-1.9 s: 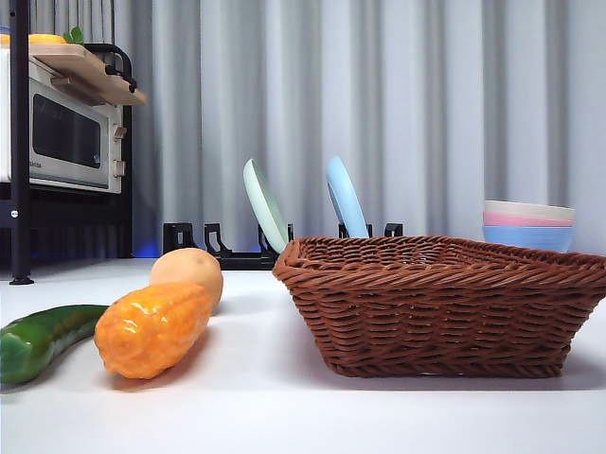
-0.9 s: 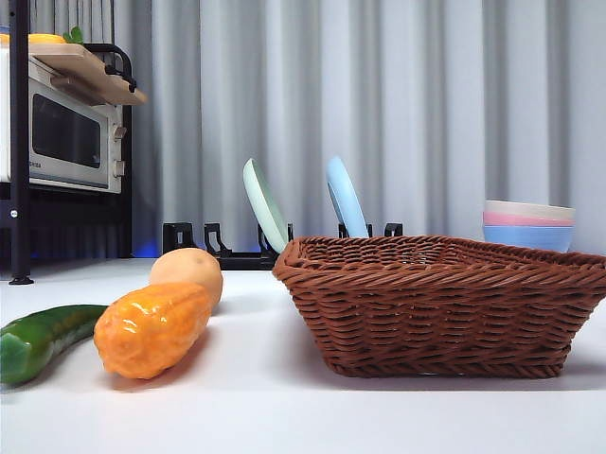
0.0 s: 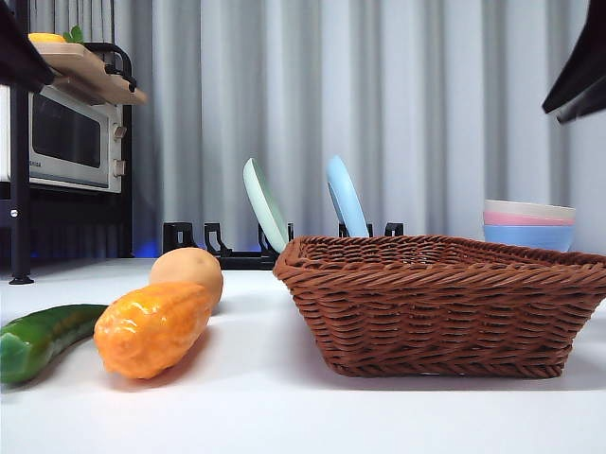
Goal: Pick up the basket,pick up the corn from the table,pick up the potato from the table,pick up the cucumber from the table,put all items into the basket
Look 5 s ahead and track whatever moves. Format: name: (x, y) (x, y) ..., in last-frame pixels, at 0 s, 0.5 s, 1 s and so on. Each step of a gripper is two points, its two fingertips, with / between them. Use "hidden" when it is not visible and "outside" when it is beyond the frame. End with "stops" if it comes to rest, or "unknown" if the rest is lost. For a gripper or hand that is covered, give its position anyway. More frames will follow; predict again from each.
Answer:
brown wicker basket: (445, 305) (445, 305) (447, 305) (457, 292) (470, 232) (473, 172) (479, 168) (479, 168) (473, 170) (450, 179) (398, 178)
tan potato: (187, 282) (187, 282) (187, 282) (187, 282) (187, 282) (187, 282) (187, 282) (188, 282) (196, 244) (207, 87) (255, 26)
left gripper: (40, 89)/(52, 78) (24, 106)/(70, 65) (23, 106)/(70, 65) (28, 120)/(79, 76) (65, 173)/(131, 125) (133, 225)/(203, 194) (156, 272)/(224, 256) (163, 280)/(226, 267) (169, 280)/(229, 269) outside outside
right gripper: (544, 109)/(559, 119) (517, 157)/(582, 194) (486, 235)/(536, 262) (495, 256)/(510, 258) (510, 183)/(525, 185) (520, 122)/(534, 125) (533, 115)/(546, 118) (533, 115)/(546, 118) (526, 119)/(539, 122) (495, 133)/(508, 135) (443, 140)/(456, 142)

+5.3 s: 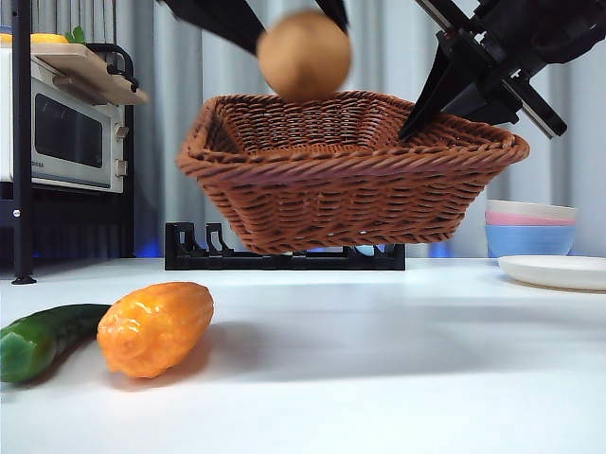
brown wicker basket: (350, 171) (353, 174) (367, 163) (384, 161) (384, 156) (384, 152) (384, 152) (384, 152) (384, 152) (383, 152) (378, 151)
tan potato: (304, 57) (338, 150) (364, 144) (379, 143) (380, 139) (381, 135) (381, 135) (381, 135) (381, 135) (378, 135) (374, 134)
green cucumber: (49, 340) (49, 340) (49, 340) (49, 340) (49, 340) (49, 340) (42, 338) (34, 308) (51, 89) hidden (305, 65)
orange corn cob: (152, 329) (152, 329) (152, 329) (152, 329) (152, 329) (152, 329) (152, 329) (205, 336) (270, 347) (245, 343) (219, 339)
left gripper: (268, 55)/(345, 30) (299, 124)/(386, 101) outside (0, 123)/(61, 121) (0, 204)/(93, 198) (7, 306)/(113, 297) (24, 334)/(87, 337) (11, 307)/(23, 316) (0, 88)/(10, 93) outside (286, 64)/(319, 62)
right gripper: (401, 138)/(415, 140) (406, 140)/(419, 142) (421, 132)/(434, 134) (434, 131)/(447, 133) (434, 126)/(447, 128) (435, 123)/(448, 125) (435, 123)/(448, 125) (435, 123)/(448, 125) (435, 123)/(448, 125) (433, 123)/(446, 125) (429, 121)/(442, 123)

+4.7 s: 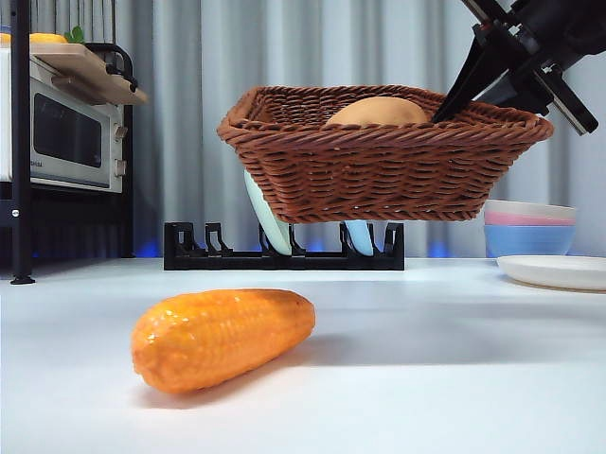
brown wicker basket: (382, 152) (375, 150) (377, 154) (390, 146) (425, 113) (430, 111) (434, 111) (446, 113) (446, 113) (446, 113) (452, 123)
tan potato: (377, 135) (371, 132) (376, 134) (394, 130) (434, 96) (458, 90) (461, 91) (473, 94) (473, 94) (473, 94) (478, 99)
green cucumber: hidden (305, 67) (309, 134) hidden hidden hidden hidden hidden hidden hidden hidden
orange corn cob: (221, 339) (217, 339) (217, 339) (217, 339) (217, 339) (217, 339) (217, 339) (217, 339) (210, 341) (137, 122) hidden
left gripper: outside (286, 65)/(319, 63) (285, 108)/(329, 93) outside outside (128, 163)/(212, 120) (191, 295)/(285, 281) (203, 318)/(300, 329) (214, 322)/(265, 339) (148, 90)/(172, 100) outside
right gripper: (432, 123)/(445, 125) (426, 120)/(439, 122) (429, 121)/(443, 123) (444, 115)/(457, 116) (483, 86)/(495, 88) (491, 79)/(503, 81) (493, 79)/(506, 82) (506, 81)/(519, 84) (507, 81)/(519, 84) (507, 81)/(519, 84) (513, 88)/(525, 91)

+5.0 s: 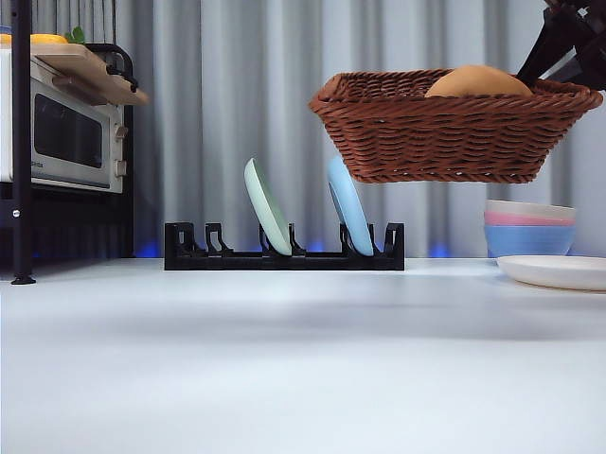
brown wicker basket: (453, 124) (417, 132) (391, 134) (379, 144) (357, 227) (347, 283) (354, 290) stops
tan potato: (478, 99) (445, 96) (421, 93) (411, 109) (388, 198) (375, 257) (376, 266) stops
orange corn cob: hidden hidden (320, 106) (316, 122) (298, 208) (296, 264) (306, 269) stops
left gripper: outside outside (314, 96)/(350, 93) (283, 47)/(343, 40) outside outside outside outside outside outside outside
right gripper: (513, 88)/(526, 91) (476, 84)/(489, 87) (449, 78)/(462, 81) (439, 88)/(452, 91) (422, 174)/(435, 178) (418, 237)/(432, 240) (402, 220)/(463, 245) (427, 36)/(481, 72) outside outside (594, 65)/(604, 95)

